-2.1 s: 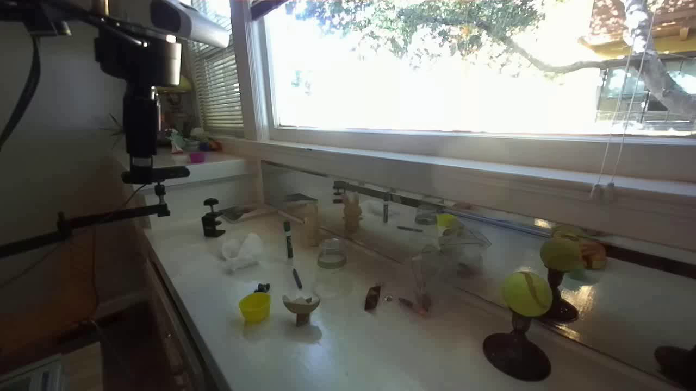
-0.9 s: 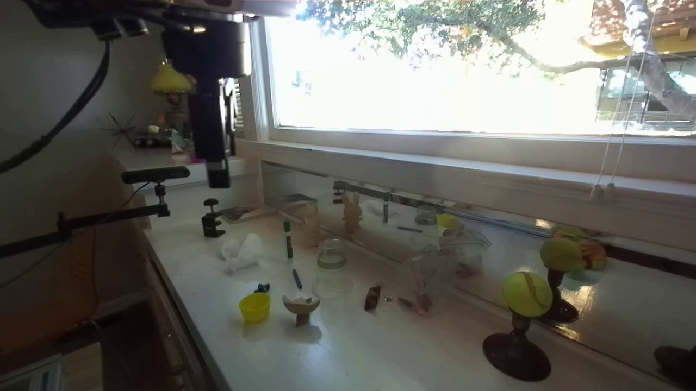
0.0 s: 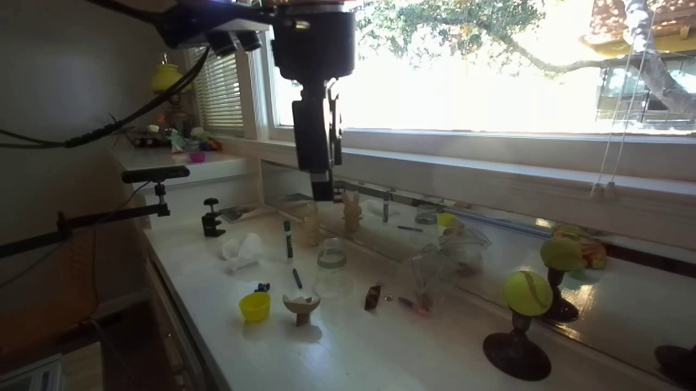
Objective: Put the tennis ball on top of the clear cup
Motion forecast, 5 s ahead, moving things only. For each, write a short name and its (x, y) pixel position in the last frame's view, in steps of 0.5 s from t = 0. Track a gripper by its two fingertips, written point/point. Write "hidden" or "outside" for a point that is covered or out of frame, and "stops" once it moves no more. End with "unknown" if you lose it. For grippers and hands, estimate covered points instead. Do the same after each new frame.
gripper: (326, 201)/(336, 169) (411, 244)/(413, 200) (437, 254)/(435, 213) (451, 266)/(444, 223) (489, 300)/(460, 254) (501, 307)/(465, 263) (520, 319)/(478, 274) (533, 314)/(489, 271) (534, 321)/(492, 278) (532, 318)/(503, 289) (533, 318)/(505, 288)

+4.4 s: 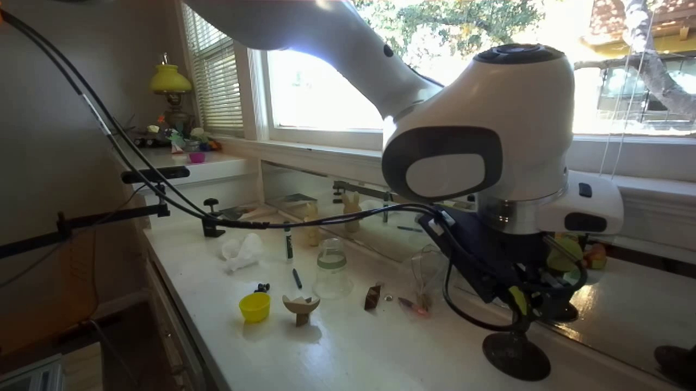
yellow-green tennis ball: (526, 293) (530, 289) (534, 284) (519, 274) (469, 253) (423, 237) (383, 226) (358, 222) (341, 223) (329, 224) (329, 226)
gripper: (533, 319)/(502, 288) (533, 318)/(505, 289) (536, 315)/(507, 286) (536, 294)/(506, 267) (490, 279)/(460, 253) (414, 255)/(390, 232) (380, 240)/(358, 222) (357, 236)/(335, 219) (341, 236)/(320, 221) (334, 237)/(312, 224) (332, 240)/(310, 227)

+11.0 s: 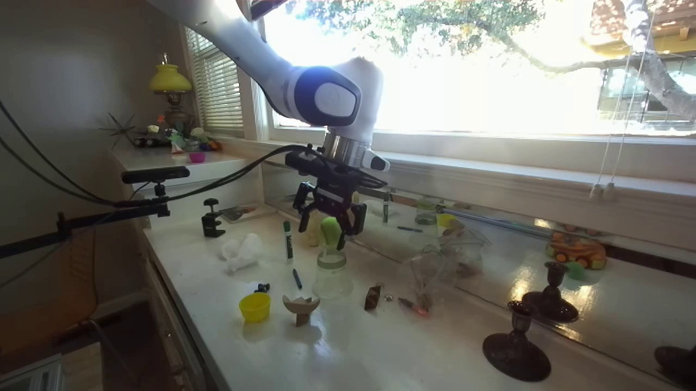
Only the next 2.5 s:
gripper: (339, 250)/(304, 234) (344, 244)/(307, 230) (335, 185)/(295, 174) (311, 153)/(279, 142) (299, 155)/(269, 143) (292, 158)/(260, 149)

